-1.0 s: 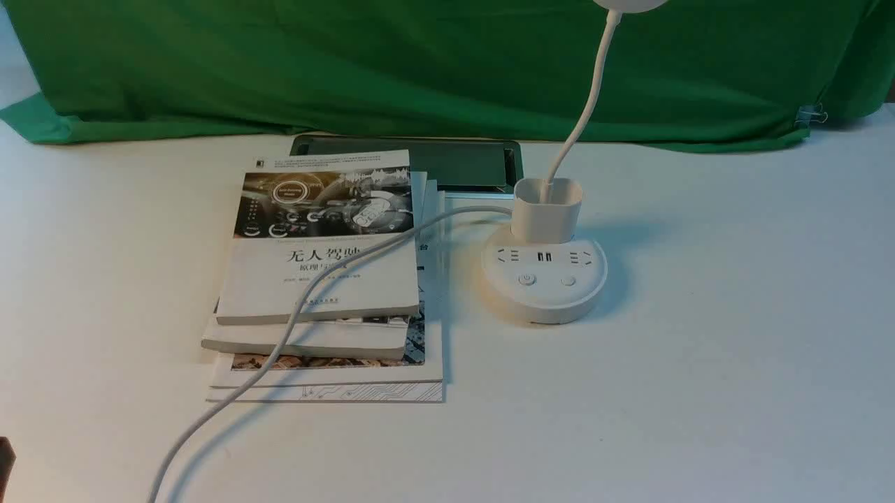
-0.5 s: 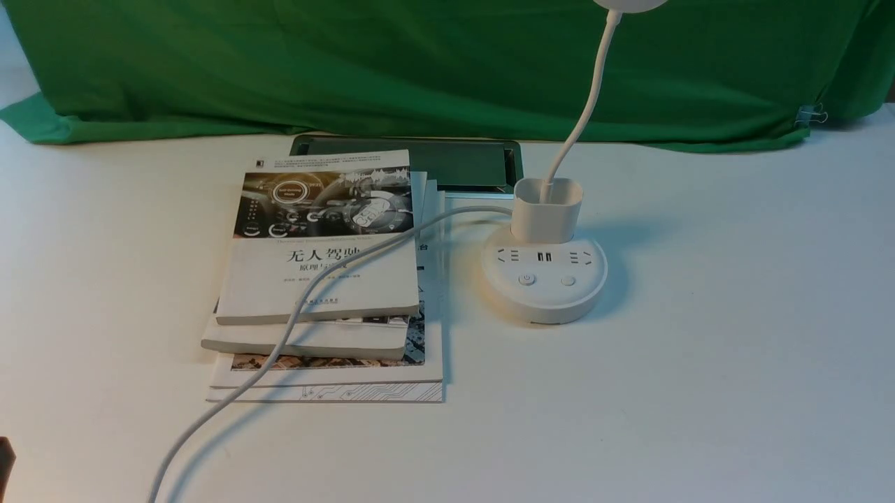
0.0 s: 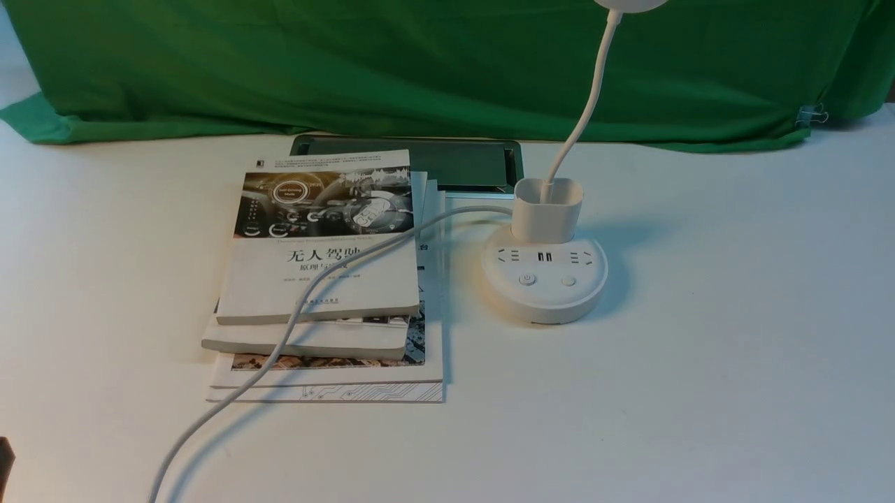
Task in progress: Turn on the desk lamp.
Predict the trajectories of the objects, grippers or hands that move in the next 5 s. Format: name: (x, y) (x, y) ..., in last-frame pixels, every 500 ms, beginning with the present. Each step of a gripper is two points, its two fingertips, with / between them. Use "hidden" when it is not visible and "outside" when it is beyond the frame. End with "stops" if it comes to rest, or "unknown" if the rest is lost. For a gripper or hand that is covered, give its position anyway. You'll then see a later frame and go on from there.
robot's right gripper: outside outside outside outside (873, 215)/(876, 213) (708, 243)/(711, 241) (592, 264)/(594, 262) (570, 265)/(572, 263) (565, 275)/(567, 273) (564, 282)/(566, 280) (606, 211)/(610, 208)

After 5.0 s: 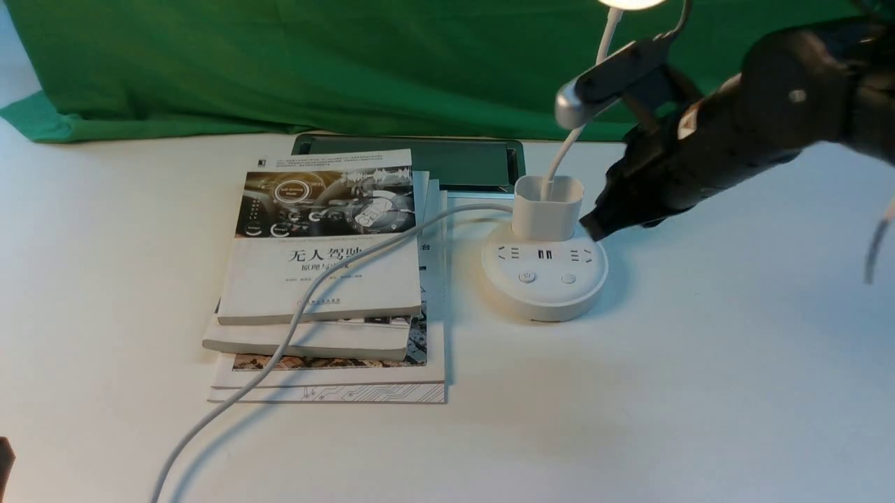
robot's right gripper: (606, 211)/(610, 208) (774, 256)/(783, 253) (881, 346)/outside outside outside outside stops

